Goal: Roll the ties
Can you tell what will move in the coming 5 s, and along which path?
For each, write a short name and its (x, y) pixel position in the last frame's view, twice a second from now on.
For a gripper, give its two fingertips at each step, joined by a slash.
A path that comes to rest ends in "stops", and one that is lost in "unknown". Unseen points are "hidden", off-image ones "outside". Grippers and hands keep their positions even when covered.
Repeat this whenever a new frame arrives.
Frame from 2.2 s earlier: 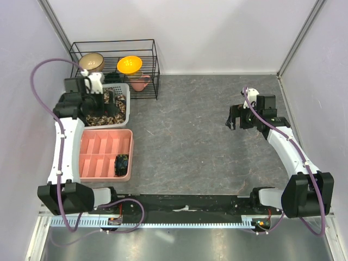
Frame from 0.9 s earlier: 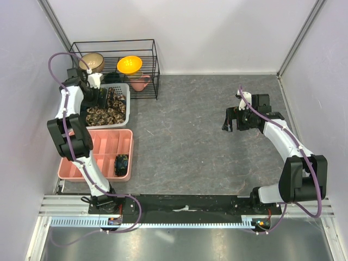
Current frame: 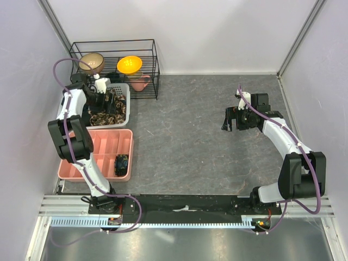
brown floral tie: (108, 111) (108, 111) (110, 107) (128, 92) (176, 117) (193, 143) (181, 147) (181, 147) (175, 146) (168, 145) (192, 143)
robot's left gripper: (104, 111)/(116, 114) (111, 118)/(117, 120) (109, 104)/(109, 104) (112, 81)/(112, 81) (187, 114)/(187, 114) (176, 139)/(178, 142) (187, 128)/(188, 141) (198, 142)/(198, 142) (142, 102)/(142, 102) (128, 116)/(128, 116) (132, 116)/(132, 116)
robot's right gripper: (223, 128)/(237, 126) (223, 129)/(237, 126) (222, 127)/(237, 125) (222, 127)/(236, 125) (226, 125)/(240, 123) (235, 131)/(250, 128) (235, 132)/(249, 130) (241, 132)/(255, 132) (213, 143)/(222, 136) (187, 161)/(190, 149) (224, 144)/(224, 144)

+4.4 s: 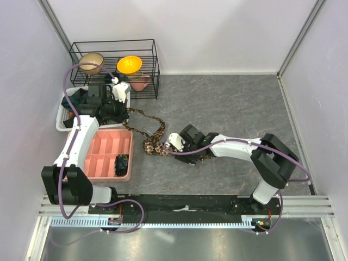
brown floral tie: (165, 145) (189, 143) (209, 143) (217, 145) (220, 146) (220, 146) (219, 147) (219, 144) (220, 143) (222, 143) (221, 150)
robot's left gripper: (128, 116)/(128, 116) (131, 116)/(131, 116) (139, 124)/(145, 126) (143, 123)/(147, 132) (150, 125)/(150, 135) (153, 131)/(153, 131) (150, 141)/(150, 141) (144, 120)/(146, 128) (148, 131)/(147, 143) (156, 125)/(155, 128) (153, 139)/(153, 139)
robot's right gripper: (188, 162)/(191, 149) (213, 147)/(213, 147) (256, 148)/(256, 148) (259, 152)/(259, 152) (259, 151)/(259, 151) (261, 147)/(261, 147) (264, 150)/(264, 150) (264, 150)/(264, 150) (264, 149)/(264, 149) (261, 149)/(261, 149) (264, 149)/(264, 149)

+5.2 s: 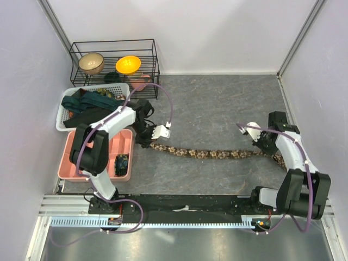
brown floral tie: (220, 154) (217, 156) (215, 155) (213, 156) (210, 154) (206, 153) (202, 157) (196, 163) (190, 167) (190, 166) (192, 165)
robot's left gripper: (148, 147)/(148, 147) (149, 148)/(149, 148) (158, 124)/(158, 142) (203, 143)/(200, 162) (229, 151)/(226, 171) (238, 147)/(237, 158) (233, 158)/(233, 158) (220, 151)/(220, 151) (219, 154)/(219, 154) (218, 154)/(218, 154) (216, 153)/(216, 153)
robot's right gripper: (267, 154)/(267, 154) (258, 157)/(258, 157) (255, 155)/(255, 155) (248, 158)/(248, 158) (241, 154)/(241, 154) (237, 155)/(237, 155) (242, 135)/(248, 127) (243, 141)/(251, 135) (223, 148)/(231, 135) (222, 150)/(230, 139) (230, 145)/(234, 141)

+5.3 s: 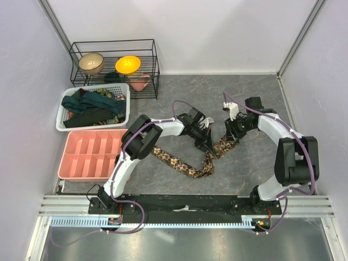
brown floral tie: (192, 164) (196, 163) (209, 159) (216, 157) (220, 158) (224, 158) (222, 154) stops
robot's left gripper: (215, 154)/(215, 154) (209, 149)/(217, 147) (172, 117)/(179, 127) (151, 143)/(148, 157) (153, 145)/(153, 145) (164, 156)/(164, 156) (157, 149)/(158, 150) (147, 112)/(153, 125) (165, 134)/(166, 149) (165, 141)/(164, 157) (162, 143)/(162, 151)
robot's right gripper: (225, 140)/(228, 138) (226, 143)/(229, 141) (251, 144)/(255, 143) (256, 146)/(260, 144) (261, 148)/(264, 147) (270, 151)/(273, 150) (274, 151)/(277, 150) (269, 150)/(276, 148) (273, 144)/(279, 142) (276, 151)/(278, 151) (277, 151)/(277, 151)

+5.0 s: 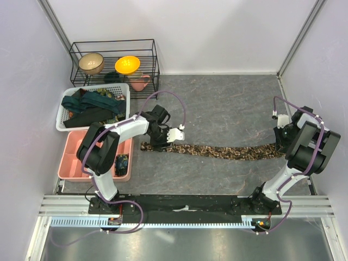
brown floral tie: (224, 152) (226, 150) (228, 138) (229, 138) (229, 138) (229, 138) (229, 138) (229, 138) (230, 138) (234, 138) (240, 138)
robot's left gripper: (161, 143)/(161, 151) (157, 143)/(157, 146) (162, 135)/(162, 138) (162, 135)/(162, 139) (161, 134)/(162, 138) (158, 133)/(159, 138) (151, 133)/(153, 141) (158, 120)/(160, 134) (159, 119)/(164, 133) (152, 106)/(162, 120) (155, 107)/(164, 122)
robot's right gripper: (277, 151)/(277, 151) (278, 151)/(278, 151) (282, 139)/(282, 139) (284, 138)/(287, 138) (286, 136)/(287, 136) (290, 138)/(290, 138) (290, 137)/(290, 137) (293, 125)/(296, 125) (243, 132)/(246, 131) (255, 138)/(258, 137) (274, 137)/(277, 136)

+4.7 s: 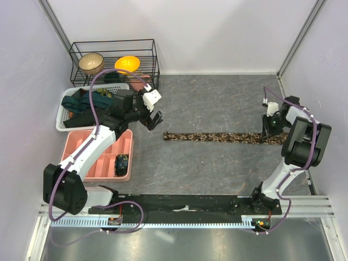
brown floral tie: (237, 138) (242, 138) (247, 138) stops
robot's left gripper: (151, 105)/(162, 119) (155, 106)/(164, 121) (160, 95)/(168, 112) (191, 121)/(192, 127) (187, 138)/(187, 138) (184, 141)/(184, 142) (181, 144)/(182, 145) (179, 130)/(182, 145) (187, 126)/(187, 141) (185, 137)/(185, 142) (179, 139)/(179, 152)
robot's right gripper: (263, 138)/(265, 137) (277, 136)/(281, 135) (256, 92)/(272, 84) (213, 115)/(220, 117) (198, 137)/(198, 137) (197, 141)/(197, 141) (197, 138)/(197, 138) (199, 142)/(199, 142) (200, 138)/(200, 138) (200, 135)/(200, 136) (192, 140)/(193, 140)

